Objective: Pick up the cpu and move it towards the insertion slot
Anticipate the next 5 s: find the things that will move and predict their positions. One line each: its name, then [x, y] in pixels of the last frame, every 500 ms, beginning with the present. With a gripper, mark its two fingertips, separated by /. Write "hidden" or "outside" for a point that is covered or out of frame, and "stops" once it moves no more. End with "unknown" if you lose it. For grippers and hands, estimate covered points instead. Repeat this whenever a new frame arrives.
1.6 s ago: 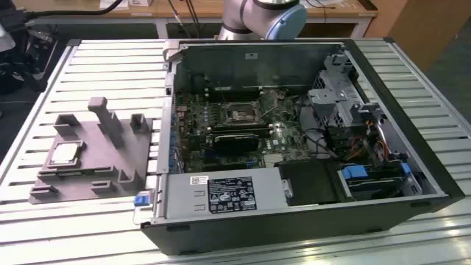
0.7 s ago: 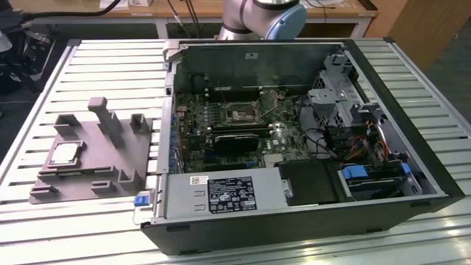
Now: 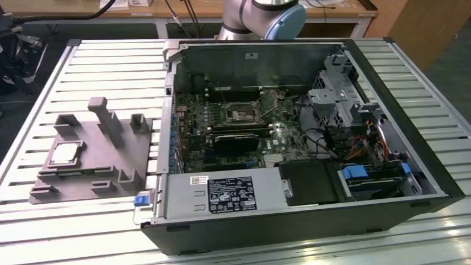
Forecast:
gripper: [35, 100]/[34, 100] [34, 102]/[34, 102] [37, 104]/[33, 104] [43, 105]/[27, 105] [48, 105]/[21, 107] [56, 105]/[14, 108] [59, 107]/[14, 110] [60, 110]/[16, 113] [61, 112]/[18, 115] [63, 116]/[20, 118] [65, 119]/[23, 121]

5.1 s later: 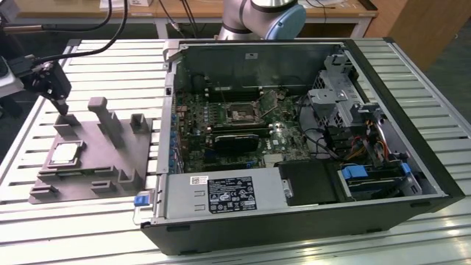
gripper: [65, 119]/[23, 122] [67, 124]/[26, 126] [69, 126]/[28, 129] [70, 128]/[30, 130] [71, 128]/[30, 131] [72, 129]/[31, 132] [72, 129]/[32, 132] [72, 130]/[32, 133] stops

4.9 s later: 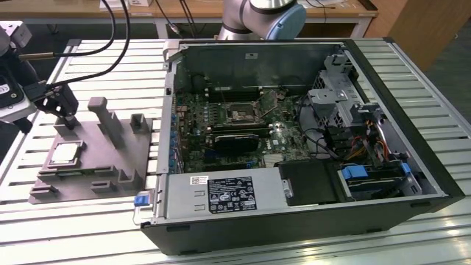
gripper: [73, 133]/[33, 136] [74, 135]/[34, 137] [75, 137]/[37, 140] [75, 140]/[37, 143] [76, 143]/[38, 146] [76, 145]/[39, 148] [76, 148]/[43, 151] [77, 150]/[45, 153] [79, 152]/[47, 155] [80, 154]/[49, 156] [79, 155]/[52, 157]

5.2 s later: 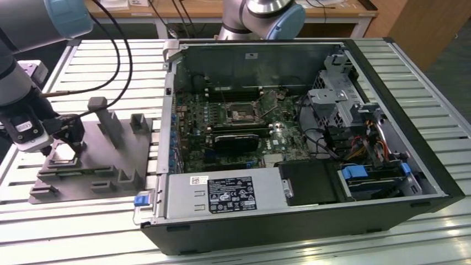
silver square CPU: [65, 153] [65, 153] [65, 153] [64, 153] [64, 153] [63, 152] [61, 150] [59, 148] stops

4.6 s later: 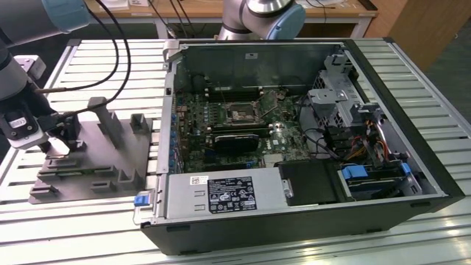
silver square CPU: [57, 146] [56, 145] [55, 144] [54, 143] [53, 141] [51, 139] [49, 137] [48, 135] [46, 134] stops
gripper: [75, 153]/[52, 155] [74, 152]/[51, 153] [73, 151]/[50, 152] [72, 150]/[49, 151] [71, 149]/[48, 150] [69, 147]/[46, 148] [67, 145]/[44, 146] [66, 143]/[42, 145] [65, 142]/[41, 143] stops

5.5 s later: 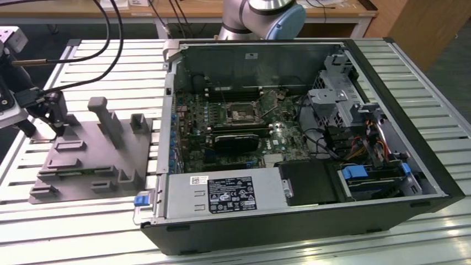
silver square CPU: [43, 130] [41, 129] [40, 128] [39, 126] [37, 124] [35, 122] [33, 120] [31, 119] [29, 117] [28, 115] [26, 113]
gripper: [62, 139]/[37, 140] [61, 137]/[36, 138] [59, 136]/[34, 137] [58, 134]/[33, 135] [56, 132]/[31, 133] [55, 131]/[29, 132] [53, 129]/[27, 130] [52, 127]/[25, 128] [50, 125]/[24, 126] [49, 123]/[22, 124] [47, 121]/[20, 122]

